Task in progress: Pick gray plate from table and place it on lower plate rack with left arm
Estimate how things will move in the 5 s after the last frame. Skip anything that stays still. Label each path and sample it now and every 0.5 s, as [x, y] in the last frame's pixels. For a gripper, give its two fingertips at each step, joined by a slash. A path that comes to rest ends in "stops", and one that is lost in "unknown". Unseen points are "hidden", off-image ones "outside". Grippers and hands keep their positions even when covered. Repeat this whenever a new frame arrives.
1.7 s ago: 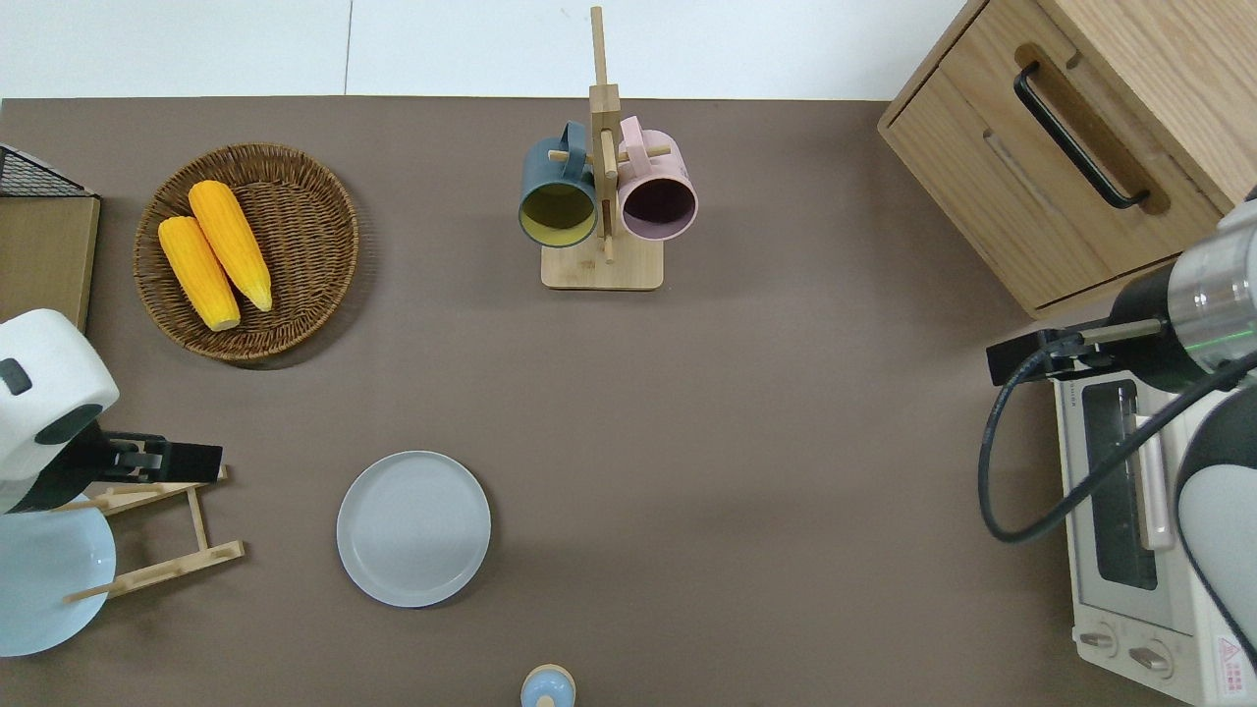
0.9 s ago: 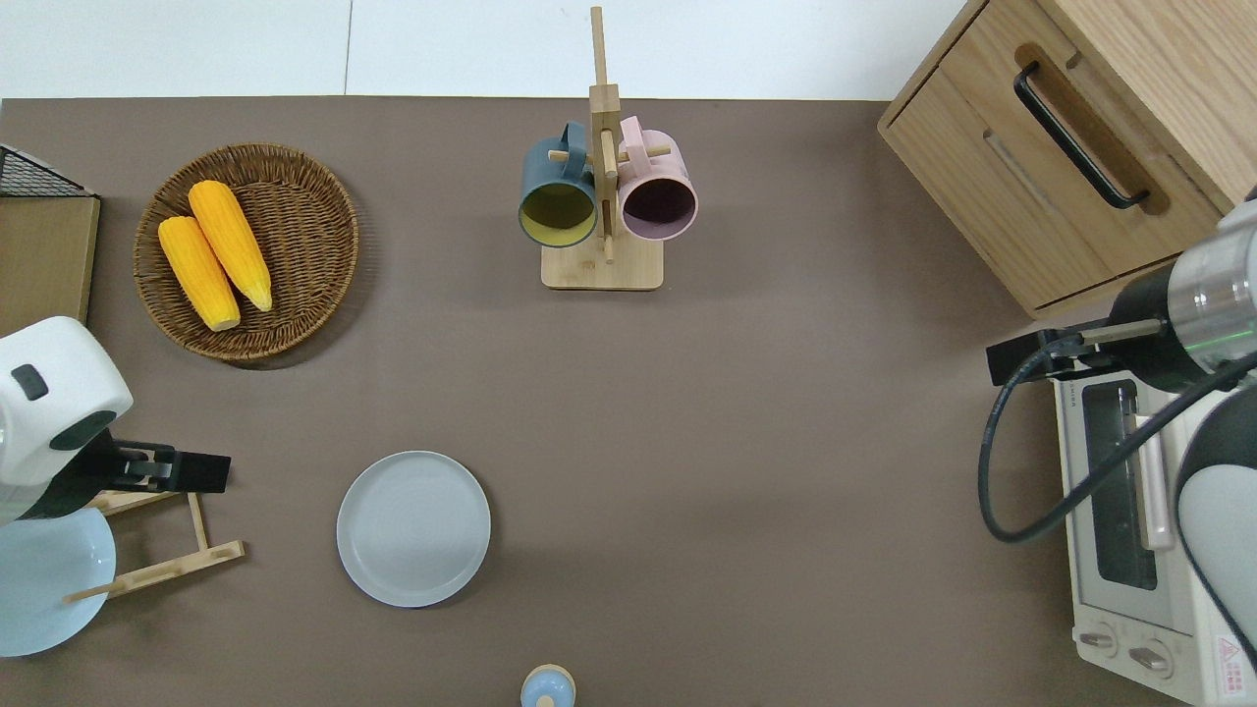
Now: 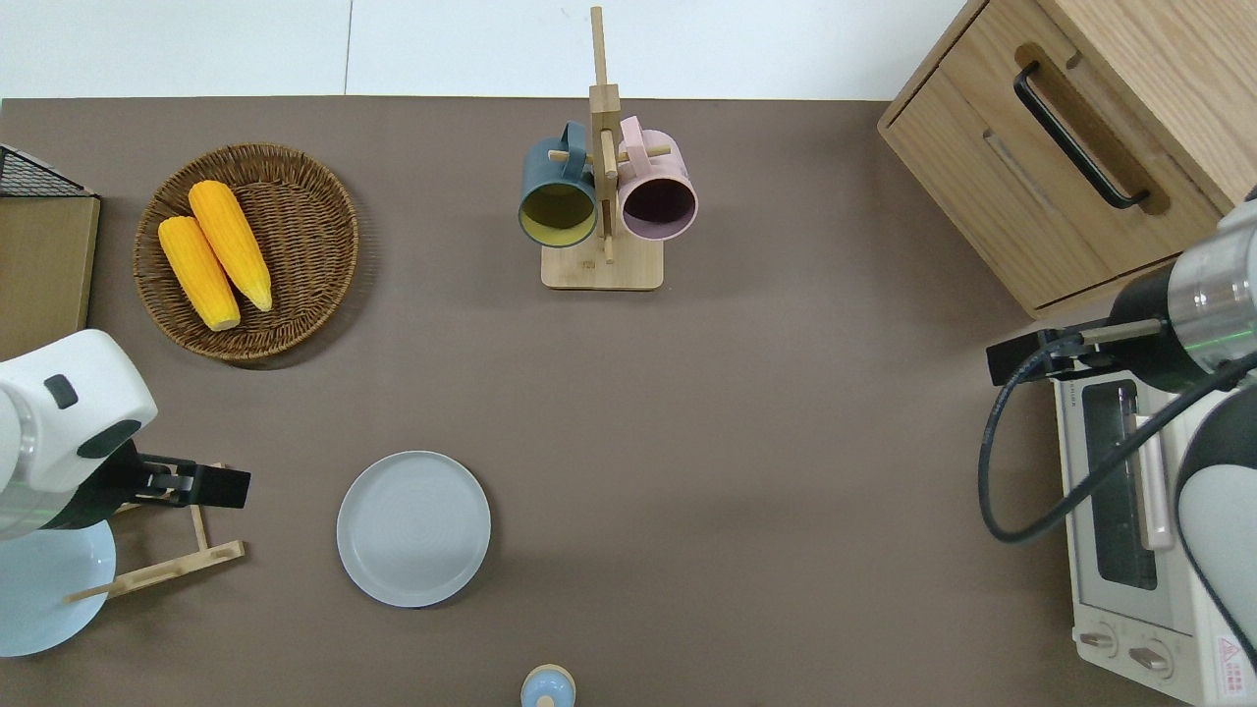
robot's left gripper: [241, 492]/[140, 482] [281, 504]/[188, 493] [313, 515]/[226, 505] [348, 519]/[270, 510] [365, 524]/[291, 515] [376, 515]/[306, 507] [399, 509]/[333, 501] [381, 504]/[357, 501] [375, 503]/[368, 503] [367, 508]/[360, 508] [344, 513]/[344, 513]

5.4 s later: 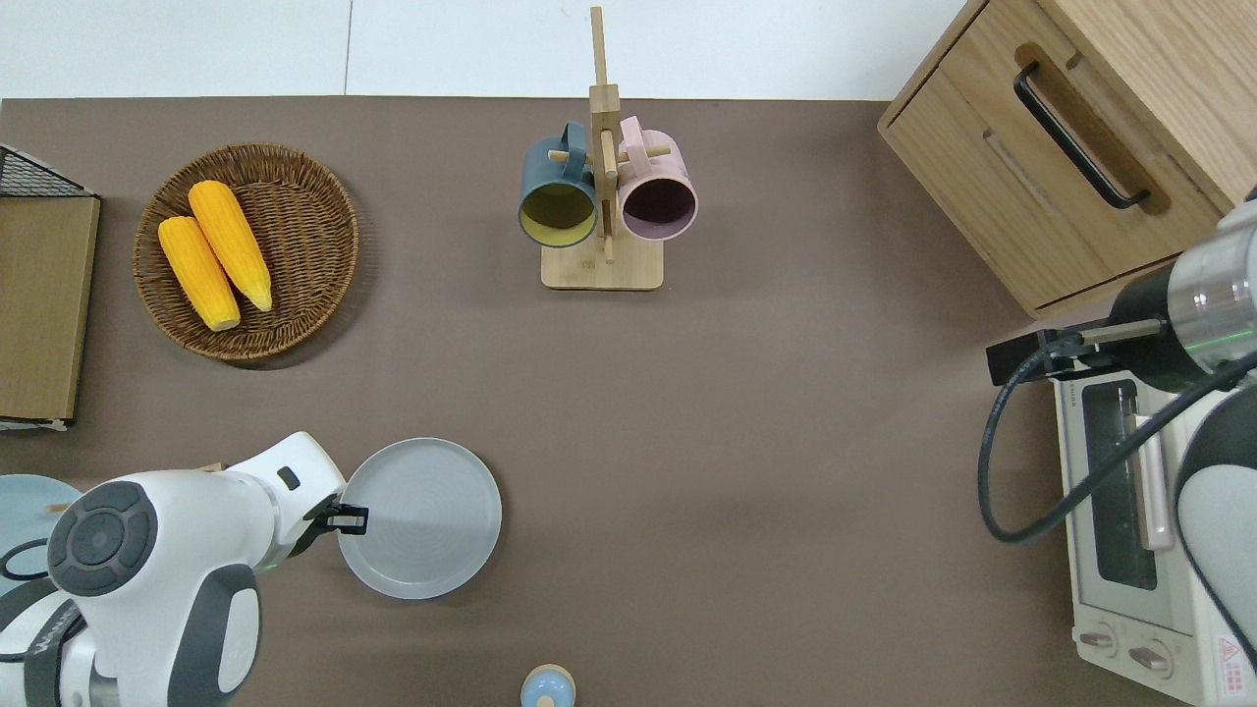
gray plate: [420, 518] [386, 521] [352, 524] [236, 531] [183, 537] [168, 541] [153, 545] [138, 545] [139, 540] [143, 534] [139, 528]
robot's left gripper: [338, 516]/[337, 516] [325, 519]/[324, 519] [236, 525]/[235, 525] [100, 537]/[98, 537] outside outside [36, 575]/[35, 576] [49, 564]/[48, 564] [73, 551]/[71, 551] [87, 541]/[86, 541] [113, 535]/[61, 544]

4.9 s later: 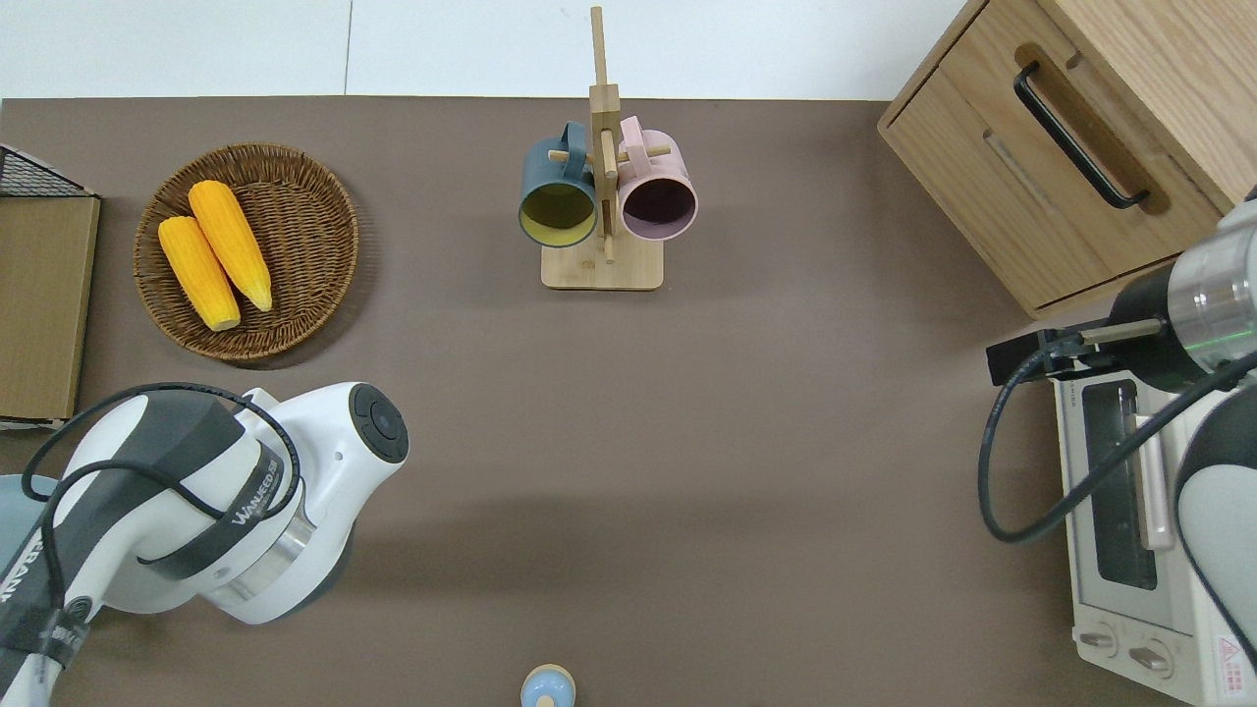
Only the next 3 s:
robot's left gripper: [102, 537]/[71, 543] [137, 514]/[36, 532] [173, 462]/[50, 481] [238, 438]/[110, 453] [266, 429]/[146, 431] [230, 407]/[111, 409] [265, 405]/[149, 413]

